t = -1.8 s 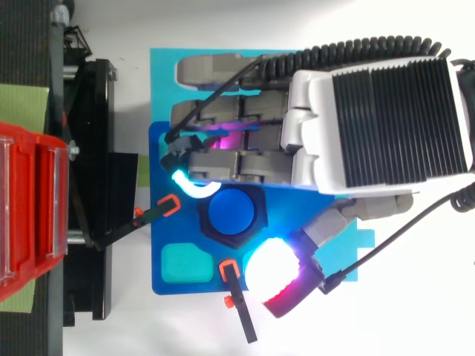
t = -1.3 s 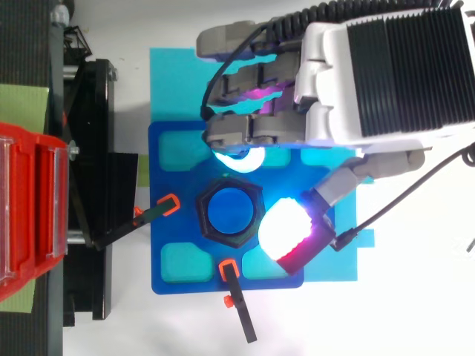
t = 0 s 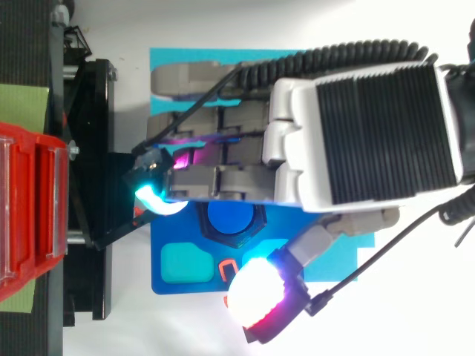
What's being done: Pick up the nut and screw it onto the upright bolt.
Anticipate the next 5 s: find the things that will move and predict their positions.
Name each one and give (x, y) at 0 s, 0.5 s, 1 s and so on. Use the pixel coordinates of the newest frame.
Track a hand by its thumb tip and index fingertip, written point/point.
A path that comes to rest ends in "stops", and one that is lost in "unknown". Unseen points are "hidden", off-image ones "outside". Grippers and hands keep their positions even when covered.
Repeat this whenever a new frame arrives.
five-fingered robot hand: (246, 306)/(160, 202) (245, 299)/(168, 200) (245, 293)/(177, 198) (248, 276)/(194, 187) (256, 251)/(223, 167) (256, 249)/(226, 163) (246, 286)/(199, 193) (237, 322)/(173, 223) (232, 341)/(157, 240) (236, 326)/(167, 229) (247, 284)/(189, 192)

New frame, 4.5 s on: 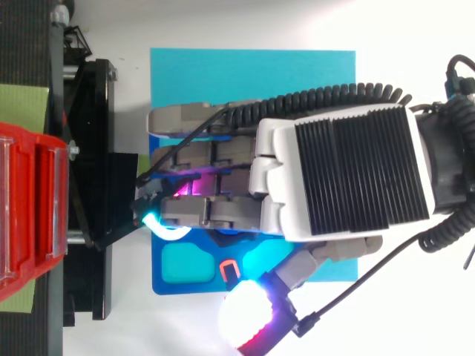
five-fingered robot hand: (236, 326)/(167, 229) (247, 284)/(189, 192) (257, 257)/(215, 171) (261, 242)/(229, 158) (248, 276)/(157, 168) (235, 336)/(151, 234) (237, 340)/(161, 240) (240, 330)/(169, 233) (245, 306)/(178, 214) (254, 281)/(189, 195) (258, 266)/(197, 181)

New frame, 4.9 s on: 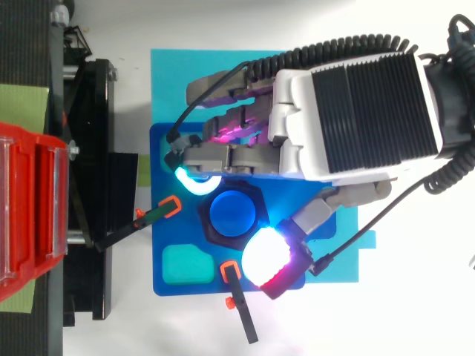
five-fingered robot hand: (258, 267)/(198, 184) (260, 261)/(192, 171) (262, 254)/(186, 157) (257, 281)/(176, 184) (246, 330)/(164, 237) (248, 321)/(168, 231) (250, 313)/(171, 224) (257, 291)/(186, 204) (266, 263)/(211, 180) (276, 240)/(237, 163) (274, 247)/(214, 162)

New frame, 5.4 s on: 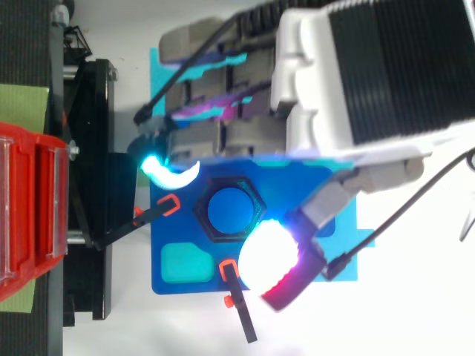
five-fingered robot hand: (258, 272)/(170, 177) (260, 282)/(174, 197) (263, 286)/(179, 211) (269, 272)/(188, 199) (275, 253)/(204, 181) (284, 236)/(238, 163) (287, 236)/(239, 159) (280, 255)/(203, 171) (273, 280)/(193, 194) (272, 286)/(191, 201) (274, 280)/(193, 200)

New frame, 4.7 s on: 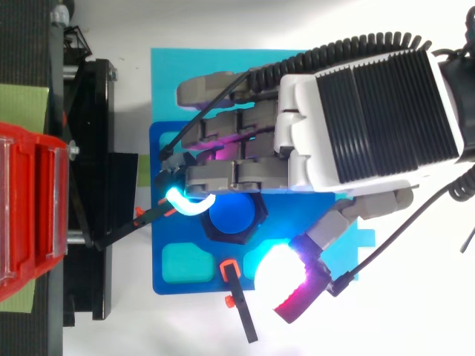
five-fingered robot hand: (272, 289)/(190, 203) (275, 274)/(195, 198) (278, 259)/(200, 192) (281, 252)/(202, 183) (281, 250)/(203, 174) (280, 251)/(202, 171) (278, 252)/(201, 170) (278, 249)/(205, 168) (276, 238)/(217, 162) (271, 234)/(223, 163) (267, 240)/(220, 165)

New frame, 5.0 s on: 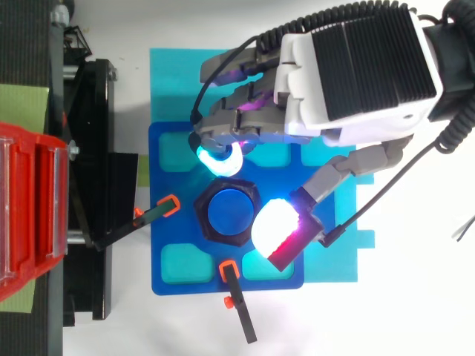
five-fingered robot hand: (267, 240)/(220, 165) (273, 248)/(215, 168) (311, 217)/(240, 132) (352, 218)/(269, 124) (393, 219)/(299, 116) (425, 221)/(319, 107) (419, 224)/(308, 103) stops

